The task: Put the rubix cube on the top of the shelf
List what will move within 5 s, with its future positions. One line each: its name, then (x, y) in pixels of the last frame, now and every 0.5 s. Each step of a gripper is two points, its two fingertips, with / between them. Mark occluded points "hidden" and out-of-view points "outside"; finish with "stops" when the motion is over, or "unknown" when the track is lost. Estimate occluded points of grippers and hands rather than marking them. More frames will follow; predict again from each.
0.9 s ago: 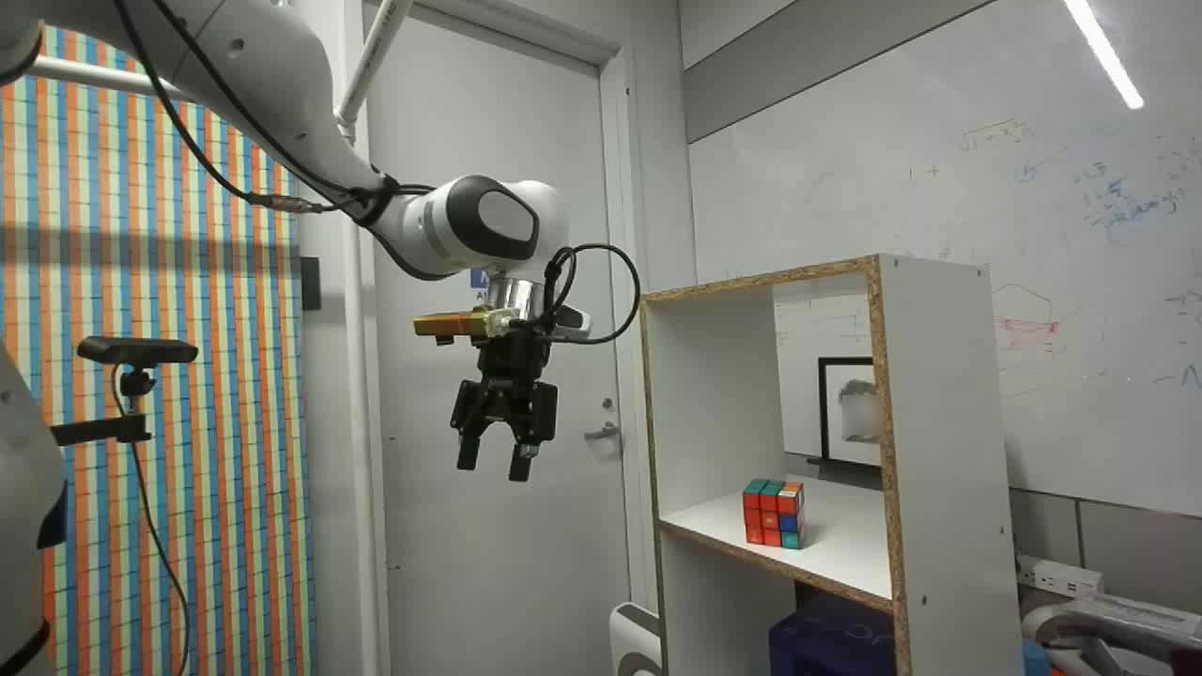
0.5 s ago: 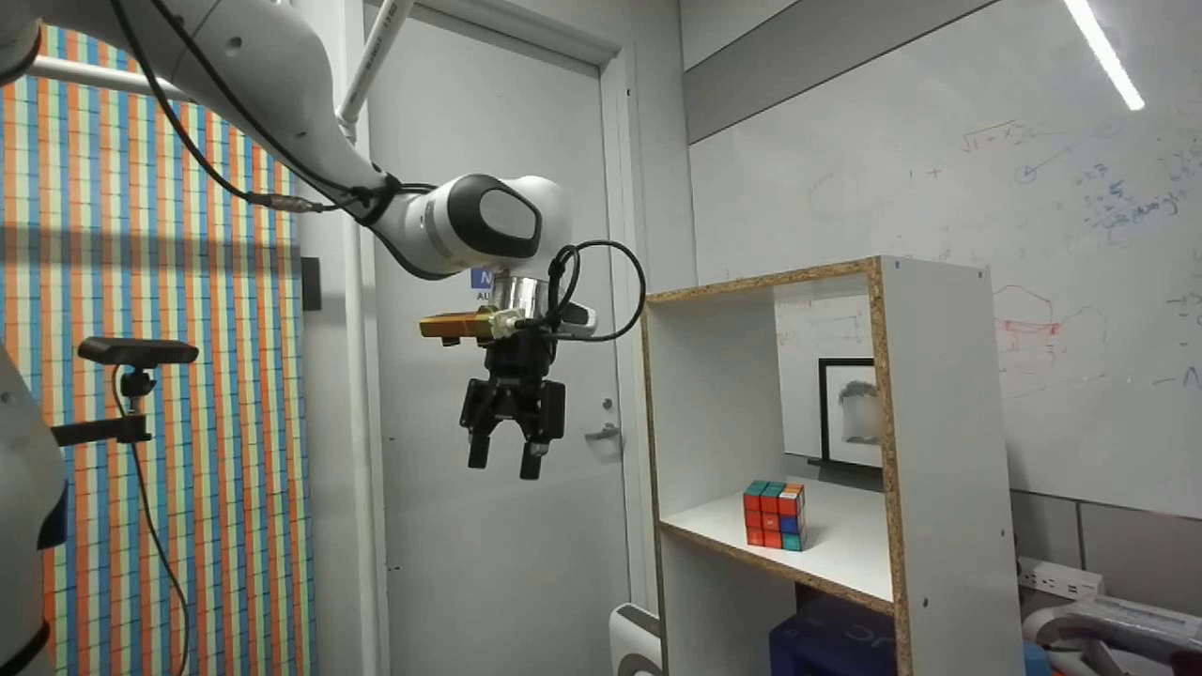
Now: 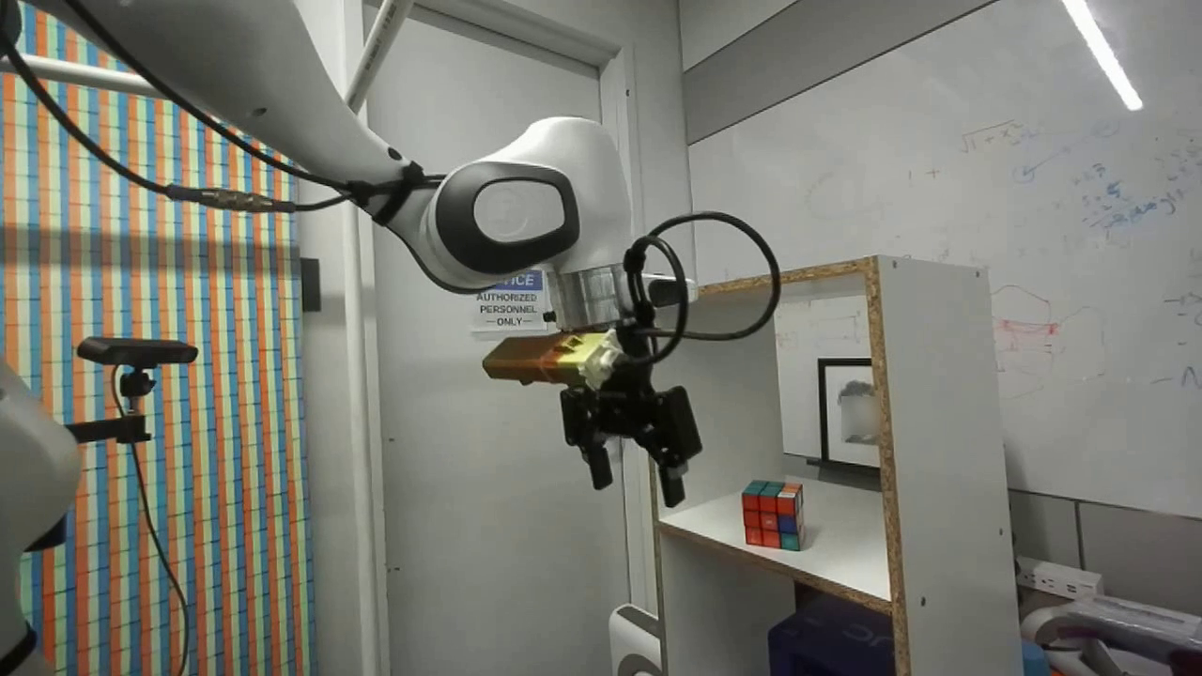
Rubik's cube: (774, 515) (774, 515) (774, 515) (775, 513) (776, 511) (750, 519) (680, 431) (655, 260) (714, 184) (778, 246) (779, 255)
black robot gripper: (603, 486)/(674, 503) (666, 494)/(728, 511) (728, 502)/(782, 519) (756, 503)/(802, 518) (761, 499)/(798, 511) (735, 506)/(774, 519) (664, 422)/(701, 431) (634, 249)/(666, 256) (693, 175)/(722, 180) (733, 223)/(763, 226) (684, 201)/(714, 203)

